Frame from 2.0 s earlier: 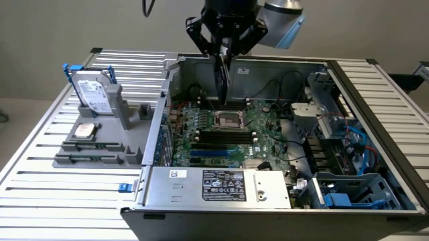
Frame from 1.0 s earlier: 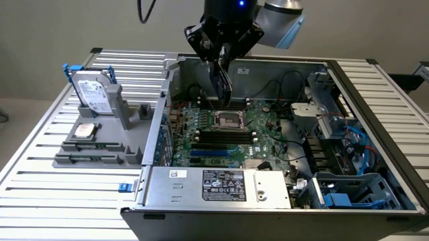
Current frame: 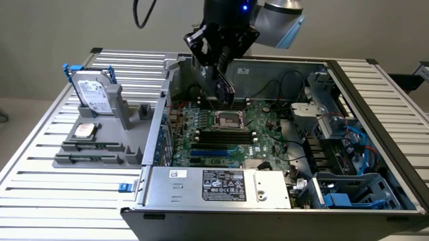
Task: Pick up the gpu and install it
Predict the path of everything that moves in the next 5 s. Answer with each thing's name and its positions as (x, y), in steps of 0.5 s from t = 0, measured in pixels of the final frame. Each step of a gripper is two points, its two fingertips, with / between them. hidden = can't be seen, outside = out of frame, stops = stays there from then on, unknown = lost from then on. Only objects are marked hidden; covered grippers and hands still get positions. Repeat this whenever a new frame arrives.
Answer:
graphics card: (217, 74) (216, 74) (214, 74) (213, 74) (212, 74) (211, 75) (210, 75) stops

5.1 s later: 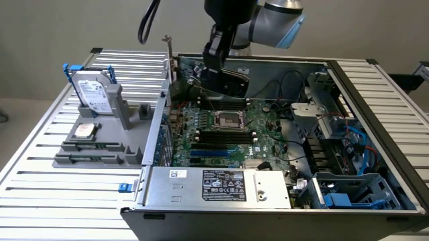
graphics card: (208, 78) (209, 78) (209, 79) (209, 79) (210, 80) (212, 82) (213, 87) (214, 93) (215, 101) (216, 107) (216, 113)
gripper: (216, 73)/(214, 78) (216, 73)/(215, 78) (216, 73)/(215, 79) (216, 74)/(216, 79) (218, 74)/(218, 80) (219, 76)/(220, 82) (219, 81)/(220, 87) (221, 87)/(221, 93) (222, 95)/(222, 101) (222, 102)/(223, 109) (222, 107)/(222, 113)

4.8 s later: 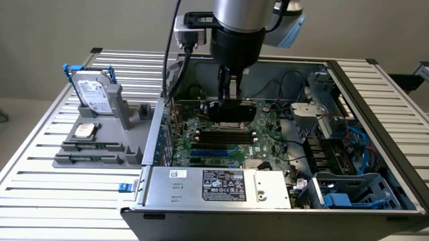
graphics card: (216, 111) (215, 116) (214, 120) (214, 123) (212, 126) (211, 129) (210, 131) (210, 133) (209, 135) stops
gripper: (222, 105)/(223, 111) (222, 110)/(222, 116) (222, 114)/(222, 120) (221, 118)/(221, 124) (219, 121)/(219, 127) (218, 124)/(218, 130) (218, 125)/(218, 132) (218, 128)/(217, 134) (217, 129)/(217, 136) stops

